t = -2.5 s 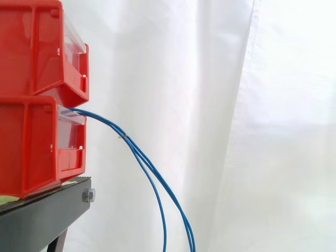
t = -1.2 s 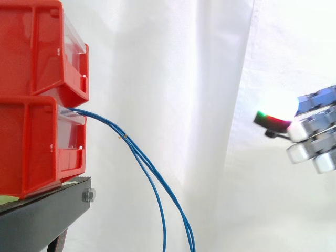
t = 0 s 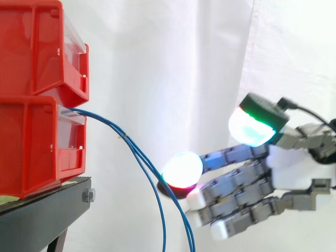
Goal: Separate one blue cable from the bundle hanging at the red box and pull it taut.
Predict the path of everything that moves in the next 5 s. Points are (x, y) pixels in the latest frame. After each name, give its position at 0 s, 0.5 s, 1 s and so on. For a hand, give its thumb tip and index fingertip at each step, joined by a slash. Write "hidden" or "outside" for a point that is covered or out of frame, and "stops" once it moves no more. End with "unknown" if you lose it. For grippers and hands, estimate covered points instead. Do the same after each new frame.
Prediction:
blue cable: (142, 166) (142, 166) (142, 166) (143, 166) (145, 166) (145, 167) (153, 164) (172, 150) (174, 139) (180, 135) (183, 133)
blue cable: (150, 163) (150, 163) (150, 163) (150, 163) (153, 162) (152, 162) (157, 160) (182, 149) (187, 144) (195, 141) (195, 138)
blue cable with bent end: (148, 165) (148, 165) (148, 165) (149, 165) (151, 164) (150, 164) (155, 161) (180, 150) (184, 144) (192, 142) (191, 138)
five-fingered robot hand: (245, 136)/(181, 163) (229, 156)/(160, 181) (214, 168)/(142, 194) (206, 151)/(139, 183) (205, 134)/(133, 167) (203, 133)/(129, 164) (198, 129)/(131, 153) (189, 118)/(140, 133) (183, 124)/(149, 125) (186, 126)/(158, 124) (188, 125)/(164, 123)

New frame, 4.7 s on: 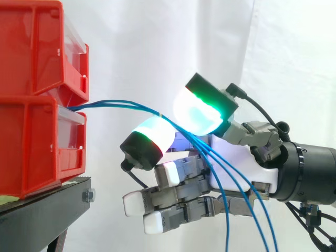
blue cable: (184, 134) (183, 131) (201, 124) (211, 111) (202, 119) (197, 133) (189, 144) (177, 153) (156, 160) (138, 166) (137, 166)
blue cable: (200, 141) (192, 135) (207, 128) (217, 114) (206, 120) (202, 136) (200, 141) (200, 139) (199, 137) stops
blue cable with bent end: (196, 142) (187, 135) (200, 127) (209, 113) (204, 120) (199, 135) (195, 138) (192, 132) (192, 131) stops
five-fingered robot hand: (190, 125)/(162, 124) (187, 124)/(165, 122) (190, 118)/(169, 114) (185, 91)/(174, 100) (191, 102)/(178, 110) (195, 123)/(184, 133) (204, 133)/(187, 141) (215, 137)/(188, 140) (211, 137)/(187, 138) (202, 130)/(185, 135) (201, 129)/(185, 135)

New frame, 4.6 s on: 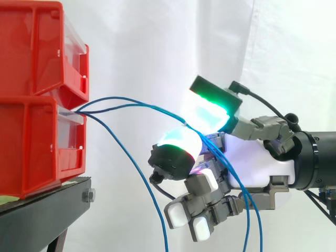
blue cable: (197, 133) (198, 135) (196, 135) (197, 137) (198, 138) (198, 137) (200, 138) (201, 137) (199, 136) (199, 138) (202, 140)
blue cable with bent end: (191, 128) (191, 130) (190, 130) (190, 132) (191, 131) (191, 131) (192, 132) (193, 132) (192, 130) (192, 133) (194, 134)
five-fingered robot hand: (196, 124)/(185, 135) (203, 131)/(185, 135) (183, 120)/(183, 136) (195, 127)/(183, 137) (207, 140)/(183, 137) (194, 125)/(183, 137) (194, 125)/(184, 137) (201, 132)/(186, 137) (202, 129)/(186, 138) (192, 117)/(184, 140) (194, 127)/(186, 140)

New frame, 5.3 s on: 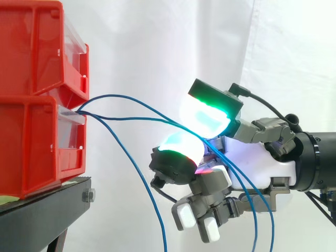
blue cable: (202, 138) (209, 127) (214, 128) (217, 129) (216, 130) (214, 133) (213, 134) (209, 133) (205, 131) (202, 137) (202, 136)
blue cable with bent end: (195, 134) (204, 124) (210, 126) (210, 127) (209, 127) (207, 129) (206, 130) (204, 131) (201, 133) (196, 134) (197, 133)
five-fingered robot hand: (196, 128)/(187, 139) (203, 118)/(192, 126) (211, 119)/(199, 127) (217, 122)/(202, 127) (219, 123)/(202, 127) (214, 124)/(199, 129) (207, 122)/(195, 130) (202, 120)/(191, 131) (198, 117)/(188, 132) (212, 138)/(192, 138) (214, 135)/(192, 138)

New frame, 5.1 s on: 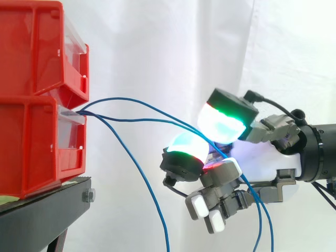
five-fingered robot hand: (214, 134)/(192, 138) (209, 128)/(193, 138) (209, 134)/(193, 139) (218, 142)/(194, 139) (217, 138)/(194, 138) (210, 130)/(194, 139) (213, 135)/(194, 140) (215, 139)/(194, 141) (216, 140)/(194, 141) (217, 138)/(193, 140) (217, 136)/(193, 139)

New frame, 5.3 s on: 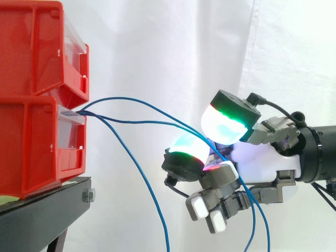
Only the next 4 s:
blue cable: (201, 135) (201, 137) (202, 137) (204, 137) (210, 133) (216, 128) (211, 128) (202, 134) (195, 139)
blue cable with bent end: (196, 134) (196, 137) (197, 137) (199, 136) (205, 135) (210, 128) (205, 127) (198, 133) (191, 136)
five-fingered robot hand: (217, 135)/(193, 139) (217, 143)/(193, 141) (219, 137)/(194, 141) (216, 139)/(196, 138) (227, 142)/(201, 128) (227, 121)/(207, 122) (222, 114)/(204, 124) (225, 132)/(201, 135) (219, 145)/(196, 144)

